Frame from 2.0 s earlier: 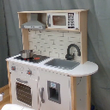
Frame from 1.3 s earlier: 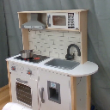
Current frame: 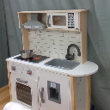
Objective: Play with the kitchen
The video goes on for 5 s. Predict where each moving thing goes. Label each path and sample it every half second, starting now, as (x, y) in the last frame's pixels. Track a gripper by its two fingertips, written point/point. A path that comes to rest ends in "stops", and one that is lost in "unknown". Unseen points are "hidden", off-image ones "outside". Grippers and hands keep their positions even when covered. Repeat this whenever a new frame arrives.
gripper: outside outside outside outside outside/(3, 44) (1, 39)/(9, 40) (6, 34)/(14, 34) (13, 26)/(21, 27) (22, 23)/(29, 24) (29, 22)/(37, 23) (38, 23)/(46, 25)

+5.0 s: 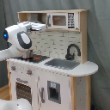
gripper: (38, 23)/(46, 25) (42, 24)/(50, 25) (44, 23)/(52, 24) (44, 21)/(52, 22) (45, 23)/(53, 23) (45, 25)/(53, 25) (45, 24)/(52, 25) (47, 24)/(51, 24) (48, 24)/(48, 24) (47, 24)/(47, 24) (46, 25)/(46, 25)

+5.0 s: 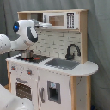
gripper: (46, 25)/(46, 25) (46, 25)/(46, 25) (41, 25)/(50, 26) (36, 19)/(45, 20) (29, 13)/(38, 15) (24, 11)/(33, 13) (22, 10)/(31, 13) (21, 9)/(30, 13) (17, 8)/(27, 12) (15, 7)/(25, 12) (14, 7)/(23, 12)

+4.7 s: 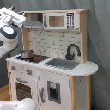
gripper: (15, 7)/(24, 12) (14, 7)/(23, 12) (14, 7)/(23, 13) (15, 8)/(23, 15) (17, 8)/(25, 16) (19, 7)/(26, 15) (19, 6)/(25, 16) (19, 9)/(25, 19) (20, 13)/(25, 23) (22, 15)/(26, 25) (25, 15)/(28, 25)

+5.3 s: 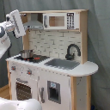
gripper: (27, 15)/(30, 25) (30, 14)/(33, 24) (36, 16)/(38, 26) (37, 21)/(37, 21) (43, 21)/(43, 21) (46, 20)/(46, 20) (48, 20)/(48, 20) (50, 23)/(50, 23) (51, 24)/(51, 24) (53, 23)/(53, 23) (54, 23)/(54, 23)

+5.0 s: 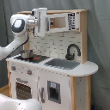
gripper: (54, 23)/(54, 23) (54, 24)/(54, 24) (53, 23)/(53, 23) (49, 18)/(49, 29) (37, 17)/(38, 28) (28, 15)/(30, 26) (18, 17)/(22, 27) (13, 25)/(17, 35) (10, 31)/(14, 40) (7, 36)/(11, 45) (5, 40)/(10, 50)

